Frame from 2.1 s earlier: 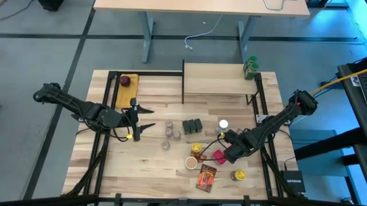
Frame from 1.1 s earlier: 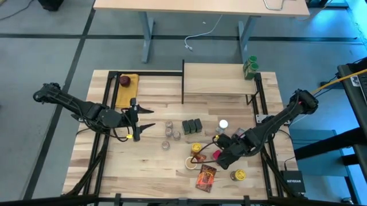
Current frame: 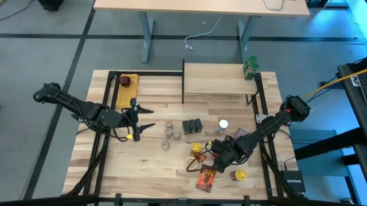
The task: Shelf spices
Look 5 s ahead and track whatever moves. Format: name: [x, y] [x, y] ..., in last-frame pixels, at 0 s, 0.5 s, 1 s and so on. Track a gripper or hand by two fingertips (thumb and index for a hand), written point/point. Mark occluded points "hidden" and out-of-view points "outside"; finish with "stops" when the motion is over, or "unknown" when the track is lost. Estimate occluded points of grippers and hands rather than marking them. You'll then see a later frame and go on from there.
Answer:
pink-lidded spice container: [218, 157] hidden [221, 133] hidden [217, 75] [226, 73] stops
robot's right gripper: [214, 159]/[219, 151] [217, 160]/[220, 153] [216, 134]/[220, 126] [217, 91]/[224, 85] [209, 73]/[216, 70] [223, 68]/[231, 67] [222, 69]/[234, 66] [210, 69]/[221, 65] [202, 81]/[213, 76] [206, 77]/[217, 74] [211, 75]/[223, 73]

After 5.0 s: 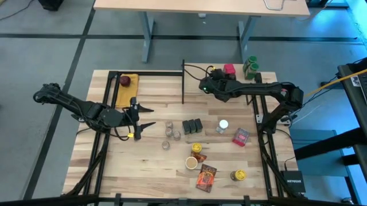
pink-lidded spice container: [228, 73] [232, 72] [237, 71] [240, 71] stops
light wooden desk: [201, 6] [201, 6] [201, 6] [201, 6] [201, 6] [201, 6] [201, 6] [197, 9] [192, 15] [189, 17] [189, 17]
hand on the right: outside outside outside outside outside outside [111, 3]/[108, 10] [93, 2]/[91, 6] outside outside outside
robot's right gripper: [211, 75]/[223, 73] [216, 73]/[228, 72] [222, 72]/[234, 71] [224, 71]/[236, 70] [225, 70]/[237, 70] [224, 70]/[236, 69] [209, 80]/[220, 73] [219, 130]/[227, 120] [235, 143]/[242, 132] [238, 143]/[244, 133] [238, 140]/[245, 131]

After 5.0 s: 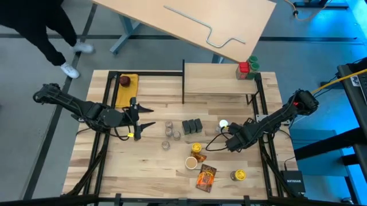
light wooden desk: [189, 17] [189, 17] [189, 17] [189, 17] [189, 17] [189, 17] [189, 17] [189, 17] [189, 17] [188, 17] [181, 14]
hand on the right: outside outside [99, 43]/[100, 50] [109, 54]/[111, 61] [119, 65]/[122, 73] [141, 58]/[144, 65] [167, 46]/[169, 53] [192, 34]/[194, 41] [217, 40]/[217, 47] [241, 50]/[239, 58] [232, 46]/[228, 57]
hand on the left: outside outside outside outside [97, 2]/[95, 9] outside outside outside outside [117, 6]/[115, 12] outside
robot's right gripper: [238, 140]/[245, 131] [222, 150]/[229, 141] [221, 149]/[228, 139] [219, 151]/[224, 140] [223, 152]/[220, 139] [219, 154]/[216, 141] [223, 154]/[219, 139] [227, 156]/[221, 142] [228, 153]/[221, 142] [228, 154]/[221, 142] [222, 158]/[216, 145]

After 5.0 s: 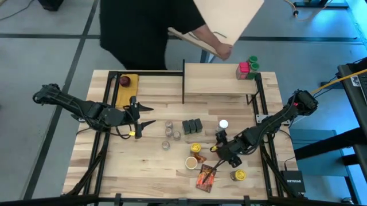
pink-lidded spice container: hidden hidden hidden hidden [218, 152] [215, 142] [220, 114] [227, 96] [226, 89] [225, 84] [225, 85]
light wooden desk: [181, 14] [172, 10] [155, 7] [148, 8] [142, 8] [140, 9] [144, 8] [149, 6] [154, 5] [157, 5] [159, 5]
hand on the right: [232, 46]/[228, 57] [216, 43]/[210, 53] [171, 40]/[167, 48] [155, 42]/[151, 50] [139, 43]/[135, 53] [136, 43]/[133, 53] [144, 41]/[141, 51] [157, 38]/[154, 47] [172, 34]/[169, 41] [182, 31]/[178, 37] outside
robot's right gripper: [222, 158]/[216, 145] [222, 156]/[217, 143] [231, 152]/[224, 139] [230, 153]/[225, 143] [219, 155]/[218, 144] [212, 151]/[212, 139] [213, 118]/[220, 107] [222, 96]/[233, 91] [215, 88]/[225, 84] [219, 86]/[228, 82] [217, 85]/[229, 81]

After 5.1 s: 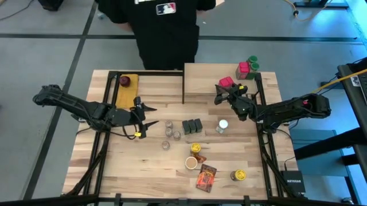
light wooden desk: [159, 5] [160, 5] [159, 4] [152, 3] [143, 3] [125, 2] [106, 1] [101, 1] [96, 1] stops
hand on the right: outside outside outside outside outside outside outside outside [181, 22]/[185, 26] [186, 14]/[189, 19] outside
hand on the left: outside [146, 29]/[147, 40] [144, 29]/[145, 40] [133, 26]/[134, 37] [120, 23]/[122, 34] [107, 9]/[108, 19] [87, 1]/[88, 7] outside outside outside outside
robot's right gripper: [216, 85]/[229, 81] [218, 84]/[230, 79] [221, 85]/[234, 80] [223, 84]/[237, 80] [220, 84]/[234, 79] [226, 95]/[240, 90] [230, 91]/[244, 87] [233, 87]/[248, 84] [232, 82]/[247, 79] [224, 88]/[239, 83] [217, 90]/[230, 84]

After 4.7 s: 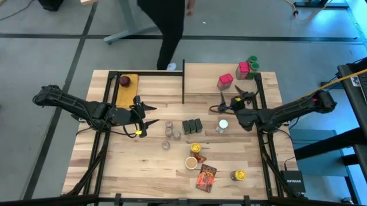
robot's right gripper: [221, 92]/[235, 86] [219, 87]/[233, 82] [229, 83]/[244, 80] [231, 82]/[246, 80] [228, 85]/[243, 82] [217, 93]/[230, 86] [212, 92]/[224, 84] [209, 86]/[221, 77] [216, 86]/[225, 78] [228, 86]/[229, 86] [228, 82]/[228, 82]

